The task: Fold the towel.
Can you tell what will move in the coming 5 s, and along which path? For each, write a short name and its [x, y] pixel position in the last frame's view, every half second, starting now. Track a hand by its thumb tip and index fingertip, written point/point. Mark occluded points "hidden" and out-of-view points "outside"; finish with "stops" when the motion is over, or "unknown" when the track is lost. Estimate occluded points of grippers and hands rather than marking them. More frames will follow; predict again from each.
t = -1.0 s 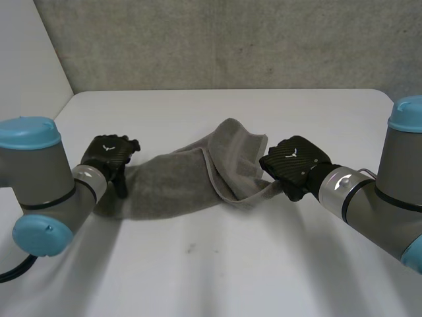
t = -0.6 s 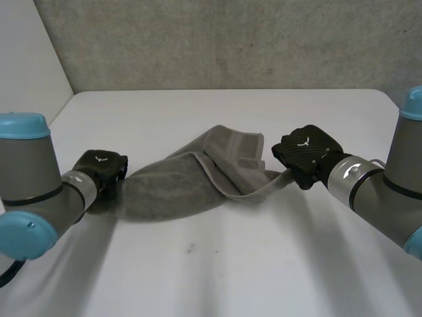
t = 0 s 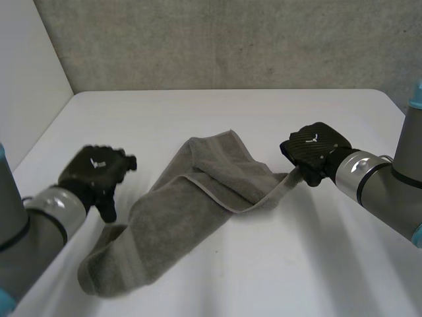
gray towel: [186, 209] [187, 209] [185, 192] [203, 147] [211, 138] [213, 153] [214, 168] [217, 157] [220, 130] [214, 160] [210, 56]
left hand: [110, 220]/[134, 168] [131, 224]/[149, 193] [140, 178]/[148, 167] [130, 158]/[137, 146] [121, 164]/[130, 147] [114, 187]/[127, 162] [107, 210]/[123, 177] [88, 184]/[104, 152] [63, 125]/[75, 100] [66, 118]/[80, 94] [67, 9]/[75, 0]
right hand: [307, 180]/[292, 162] [304, 184]/[290, 168] [297, 127]/[285, 109] [304, 114]/[293, 95] [313, 125]/[302, 106] [323, 152]/[312, 133] [333, 179]/[322, 161] [356, 157]/[346, 138] [389, 103]/[378, 82] [396, 79]/[384, 59] outside

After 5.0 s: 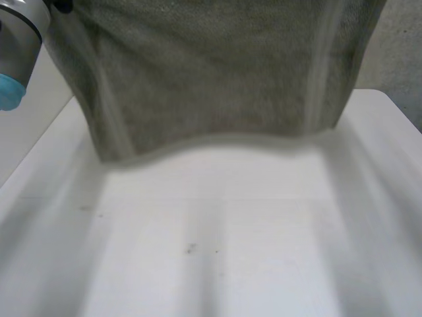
gray towel: [210, 56] [212, 145] [231, 186] [233, 185] [233, 180] [232, 174] [224, 181] [224, 181] [247, 182] [273, 186] [243, 189]
left hand: [67, 9]/[75, 0] [109, 176]/[121, 160] [96, 221]/[117, 192] [134, 175]/[149, 156] [144, 166]/[157, 149] [145, 159]/[157, 142] [128, 158]/[151, 112] [123, 168]/[141, 107] [124, 174]/[144, 113] [121, 173]/[141, 109] [123, 174]/[143, 109]
right hand: outside [354, 141]/[345, 127] [421, 156]/[413, 141] [364, 144]/[356, 131] [347, 138]/[341, 125] [342, 135]/[336, 122] [342, 120]/[333, 73] [356, 188]/[338, 147] [371, 174]/[359, 155] [326, 140]/[315, 120] [208, 202]/[198, 183]

